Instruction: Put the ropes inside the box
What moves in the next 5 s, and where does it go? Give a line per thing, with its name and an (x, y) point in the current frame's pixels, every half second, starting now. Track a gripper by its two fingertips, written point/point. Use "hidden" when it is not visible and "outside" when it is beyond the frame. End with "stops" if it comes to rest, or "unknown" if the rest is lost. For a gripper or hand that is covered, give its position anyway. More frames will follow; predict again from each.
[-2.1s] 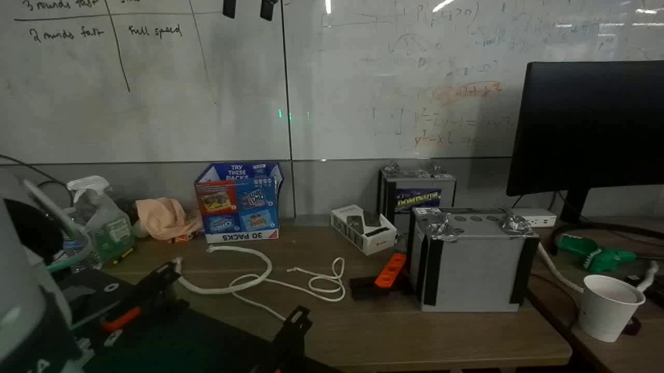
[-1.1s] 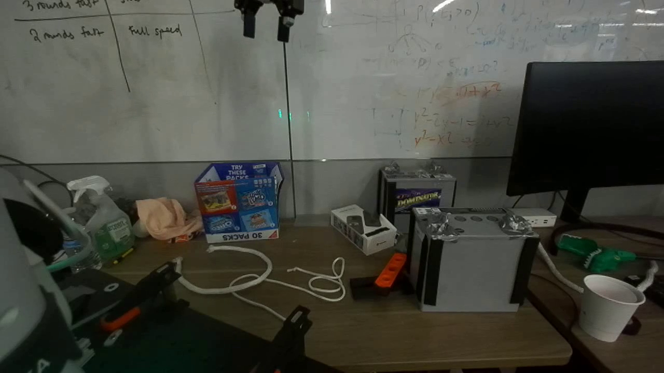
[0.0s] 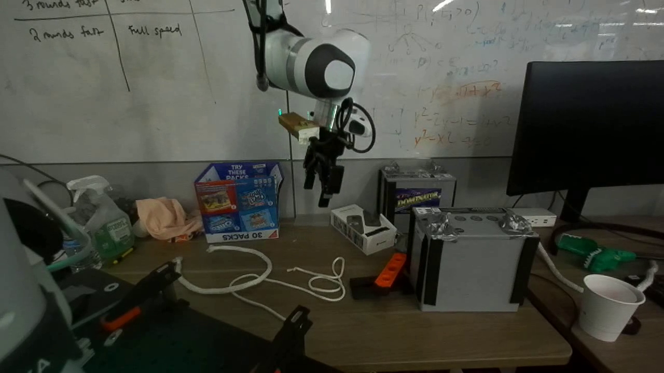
gripper: (323, 206)/(308, 190) (320, 245)/(308, 226) (327, 269)/(317, 249) (328, 284)/(318, 264) (322, 297)/(311, 276) (329, 290)/(320, 269) (334, 288)/(325, 267) (333, 291)/(325, 270) (331, 293)/(323, 272) (331, 295)/(323, 275) (330, 290)/(326, 280)

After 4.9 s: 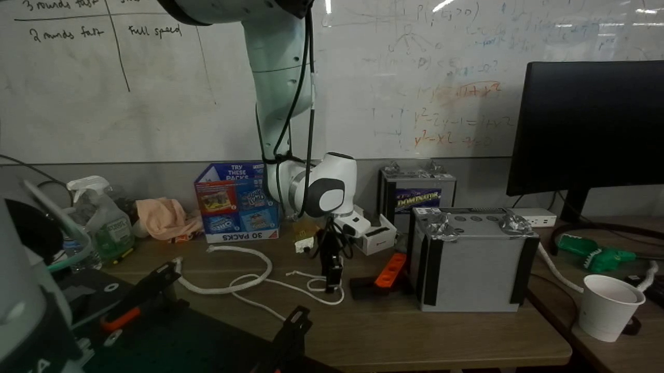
thin white rope: (294, 289) (295, 287) (296, 282) (283, 245) (271, 208) (253, 171) (238, 164) (239, 185) (241, 198) (240, 202) (240, 207)
gripper: (330, 292)/(325, 279) (329, 284)/(328, 283) (328, 272)/(327, 270) (315, 209)/(314, 208) (277, 149)/(276, 148) (232, 88)/(231, 87) (226, 90)/(225, 89) (234, 130)/(233, 130) (233, 151)/(232, 150) (237, 155)/(236, 154) (239, 163)/(238, 162)

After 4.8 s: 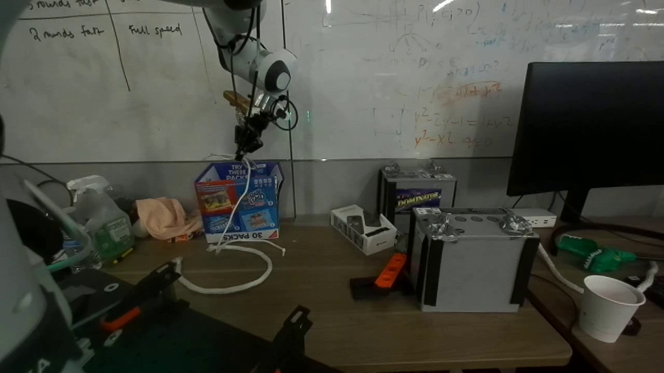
thin white rope: (240, 204) (241, 210) (241, 216) stops
gripper: (238, 162)/(237, 161) (240, 164)/(238, 163) (247, 166)/(238, 159) (258, 159)/(242, 151) (266, 166)/(245, 161) (271, 204)/(245, 198) (256, 239)/(224, 235) (260, 227)/(230, 224) (250, 228)/(223, 222) (233, 240)/(207, 232) (232, 247)/(207, 238)

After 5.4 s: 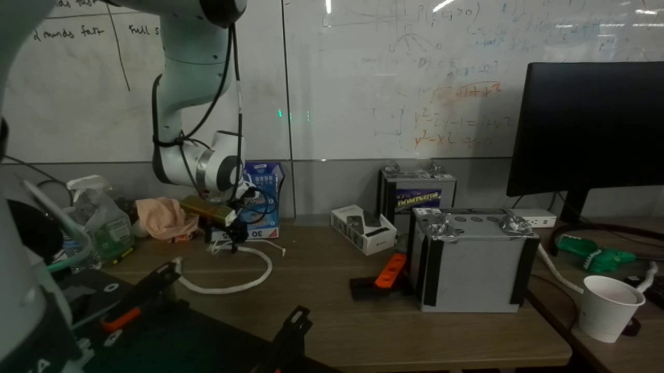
thin white rope: (242, 219) (242, 220) (243, 221) (243, 221) (244, 222) (245, 219) (248, 214) (245, 191) (229, 155) (232, 124) (234, 128)
gripper: (234, 251)/(209, 243) (235, 252)/(211, 243) (234, 254)/(210, 245) (234, 256)/(211, 248) (229, 255)/(219, 252) (226, 256)/(225, 255) (229, 234)/(227, 234) (230, 169)/(227, 169) (225, 101)/(223, 100) (223, 65)/(221, 64) (225, 70)/(223, 69)

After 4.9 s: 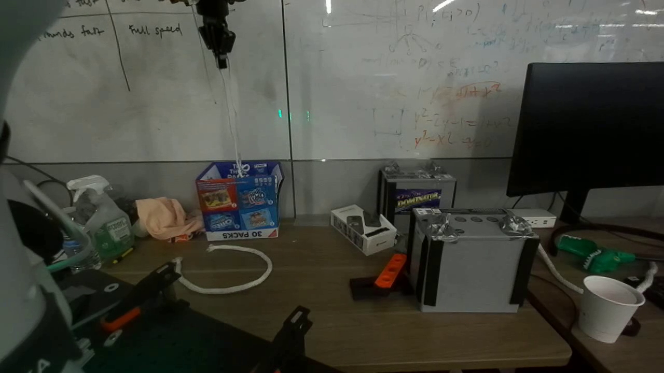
thin white rope: (233, 126) (236, 130) (239, 130) (242, 132) (240, 164) hidden hidden hidden hidden hidden hidden
gripper: (223, 68)/(222, 67) (228, 74)/(227, 74) (232, 73)/(231, 72) (235, 74)/(234, 73) (238, 80)/(232, 77) (240, 89)/(225, 85) (240, 122)/(218, 121) (255, 176)/(230, 172) (270, 213)/(245, 206) (271, 248)/(246, 238) (271, 264)/(247, 252)

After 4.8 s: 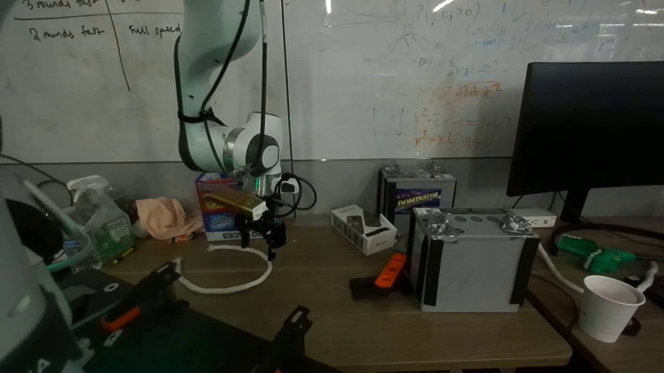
thick white rope: (225, 270) (225, 270) (225, 270) (225, 270) (225, 270) (225, 271) (224, 270) (226, 261) (240, 223) (224, 168) (218, 130)
gripper: (271, 258)/(246, 248) (271, 271)/(248, 259) (270, 284)/(247, 271) (271, 287)/(249, 273) (272, 288)/(249, 274) (268, 289)/(254, 280) (263, 282)/(260, 281) (270, 256)/(267, 254) (262, 196)/(259, 195) (234, 133)/(232, 132) (202, 73)/(200, 72)

